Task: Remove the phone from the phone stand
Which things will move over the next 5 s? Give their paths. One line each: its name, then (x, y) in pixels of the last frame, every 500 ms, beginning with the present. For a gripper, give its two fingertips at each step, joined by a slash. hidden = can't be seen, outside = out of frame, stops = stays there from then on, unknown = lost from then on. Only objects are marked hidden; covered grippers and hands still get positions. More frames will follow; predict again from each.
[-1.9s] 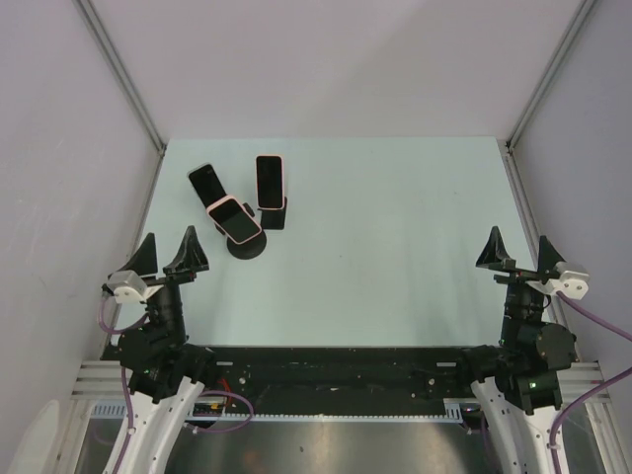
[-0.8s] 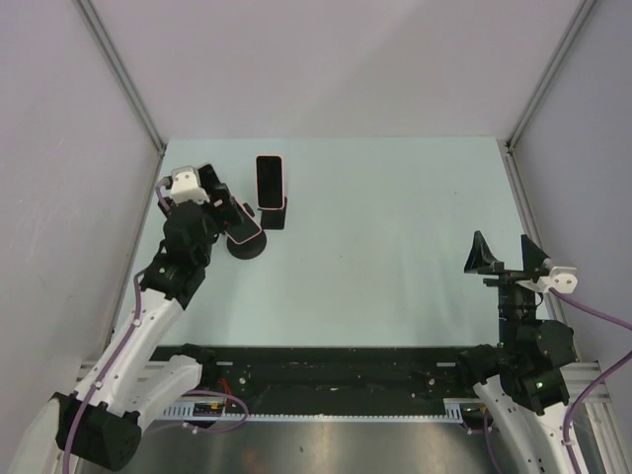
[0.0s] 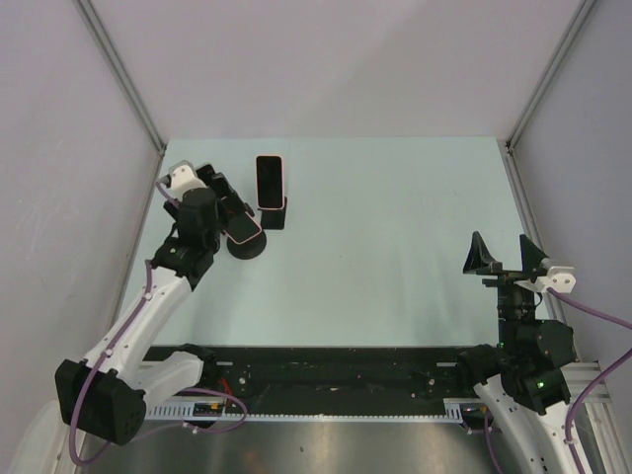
phone in pink case: (234, 219) (234, 220) (248, 231) (293, 244) (349, 246) (358, 242) (355, 242) (353, 241) stops
black clamp phone stand with round base: (242, 232) (242, 232) (254, 243) (299, 259) (355, 262) (364, 259) stops
robot's left gripper: (202, 209)/(233, 192) (209, 210)/(234, 196) (215, 216)/(243, 209) (290, 221)/(315, 234) (356, 216)/(372, 239) (369, 217)/(379, 244) (368, 212)/(380, 242) (334, 184)/(361, 210) (264, 201)/(300, 215) (254, 211)/(291, 226) (268, 216)/(302, 235)
robot's right gripper: (477, 231)/(521, 233) (476, 231)/(521, 233) (476, 231)/(520, 233) (476, 231)/(520, 233) (474, 232)/(519, 233) (469, 233)/(514, 232) (469, 233)/(513, 231) (462, 226)/(506, 221) (389, 240)/(418, 225) (368, 255)/(391, 234) (360, 257)/(374, 236)

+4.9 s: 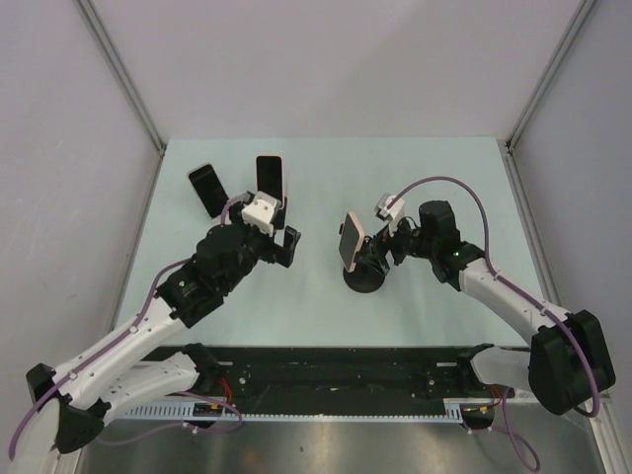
phone in pink case: (353, 241) (340, 245) (341, 242) (342, 239) (340, 240) (340, 240) (340, 241) stops
black clamp phone stand with round base: (362, 260) (355, 265) (354, 266) (353, 267) (351, 267) (350, 268) (349, 269) (348, 272) (348, 272) (349, 272) (356, 275)
robot's left gripper: (264, 215)/(299, 233) (286, 226)/(317, 246) (321, 229)/(351, 248) (330, 225)/(353, 235) (342, 226)/(345, 227) (340, 230)/(343, 231) (342, 234)/(345, 236) (339, 232)/(348, 237) (338, 231)/(352, 238) (343, 234)/(346, 235) (347, 239)/(350, 241)
robot's right gripper: (361, 258)/(376, 235) (352, 256)/(363, 242) (348, 258)/(363, 249) (351, 255)/(368, 249) (348, 256)/(365, 249) (350, 256)/(376, 241) (343, 265)/(360, 248) (339, 264)/(345, 257) (339, 264)/(345, 257) (341, 263)/(347, 256) (348, 264)/(355, 257)

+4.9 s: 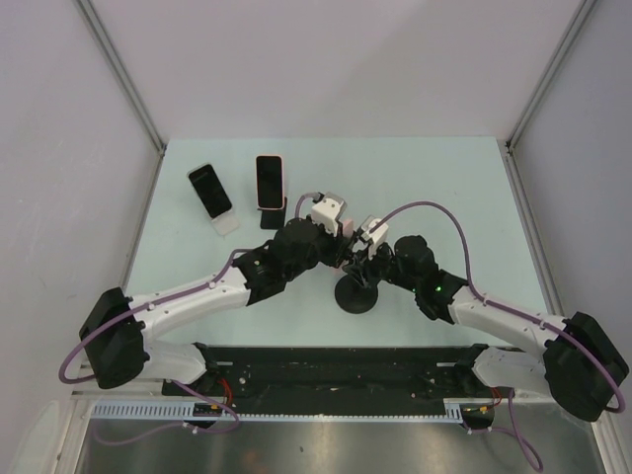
phone in pink case: (342, 245) (344, 246) (344, 249) (306, 245) (295, 241) (271, 237) (261, 235) (259, 232) (259, 231) (257, 231) (274, 232)
black clamp phone stand with round base: (354, 275) (359, 276) (363, 278) (376, 269) (376, 269) (404, 246) (447, 203) (471, 164) (475, 158) stops
robot's left gripper: (346, 238)/(349, 239) (347, 241)/(350, 243) (345, 241)/(348, 242) (307, 240)/(310, 241) (297, 238)/(300, 239) (264, 221)/(268, 223) (258, 231)/(262, 232) (255, 230)/(258, 230) (255, 229)/(259, 230) (252, 226)/(256, 226) (266, 228)/(269, 228)
robot's right gripper: (346, 264)/(352, 257) (351, 265)/(358, 258) (352, 266)/(359, 259) (367, 254)/(375, 248) (368, 254)/(376, 247) (390, 235)/(400, 232) (458, 184)/(468, 185) (480, 144)/(489, 146) (467, 140)/(496, 146) (479, 122)/(516, 130) (373, 186)/(409, 174)

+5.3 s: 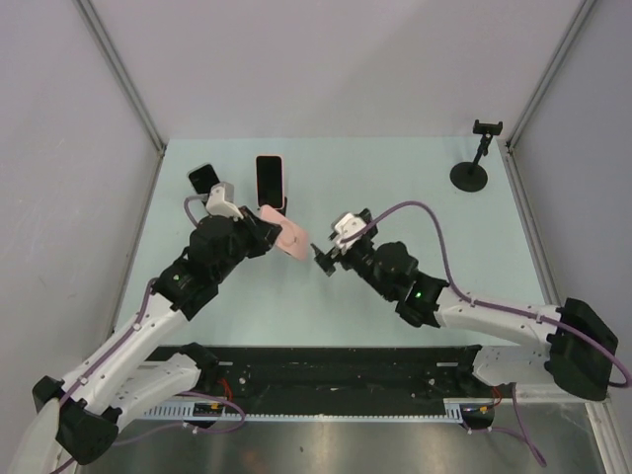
phone in pink case: (283, 232) (291, 238) (292, 241) (293, 242) (313, 211) (395, 197) (439, 206) (433, 216) stops
robot's left gripper: (276, 227)/(279, 226) (284, 234)/(286, 232) (285, 238)/(287, 237) (270, 236)/(294, 226) (212, 208)/(248, 207) (216, 220)/(254, 226) (220, 226)/(257, 233) stops
robot's right gripper: (313, 242)/(341, 215) (289, 271)/(307, 246) (303, 257)/(307, 252) (307, 253)/(309, 252) (326, 233)/(328, 231) (406, 213)/(409, 212) (436, 230)/(438, 231) (432, 230)/(434, 231) (433, 225)/(442, 230) (437, 218)/(458, 226) (428, 219)/(457, 223)

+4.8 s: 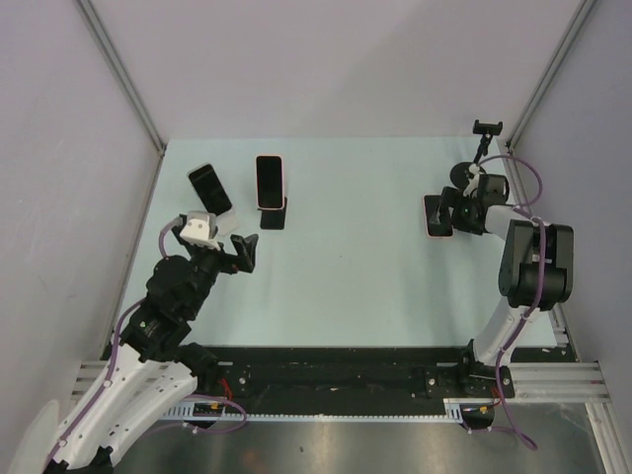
phone in pink case: (270, 182) (270, 182) (270, 182) (270, 182) (270, 182) (270, 182) (270, 182) (267, 175) (263, 171) (281, 194) (305, 220)
robot's left gripper: (219, 227)/(256, 234) (220, 227)/(257, 234) (230, 226)/(267, 232) (245, 197)/(280, 200) (250, 180)/(282, 183) (256, 172)/(286, 175) (259, 173)/(284, 175) (257, 172)/(283, 174) (247, 158)/(274, 155) (270, 192)/(292, 182) (307, 224)/(327, 216)
robot's right gripper: (432, 220)/(459, 226) (435, 189)/(468, 194) (451, 182)/(489, 185) (467, 227)/(506, 235) (471, 226)/(509, 236) (466, 226)/(504, 235) (462, 226)/(500, 234) (460, 227)/(497, 233) (444, 227)/(481, 228) (389, 238)/(416, 228) (326, 263)/(345, 249)

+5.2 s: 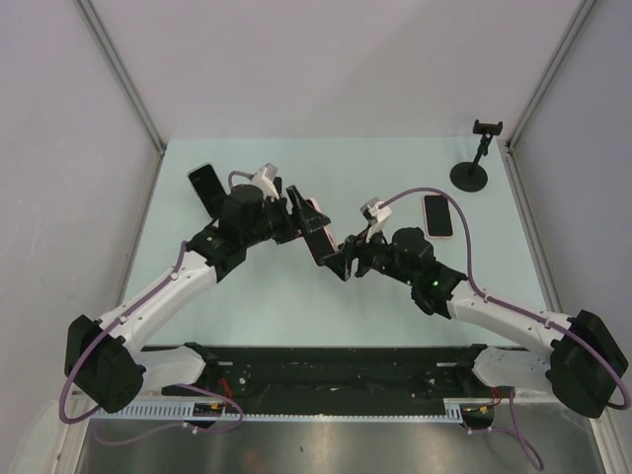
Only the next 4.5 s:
phone in pink case: (317, 233) (318, 233) (352, 230) (401, 227) (396, 224) (396, 223) (395, 224) (391, 224) (404, 221) (408, 216)
robot's left gripper: (308, 228)/(329, 220) (307, 228)/(328, 221) (271, 205)/(300, 209) (222, 219)/(259, 228) stops
robot's right gripper: (321, 258)/(337, 247) (324, 253)/(326, 252) (364, 242)/(366, 242) (400, 243)/(402, 244) (395, 236)/(396, 237) (392, 227)/(412, 235) (379, 234)/(409, 235) (378, 237)/(406, 235) (394, 233)/(420, 232) (398, 229)/(423, 225)

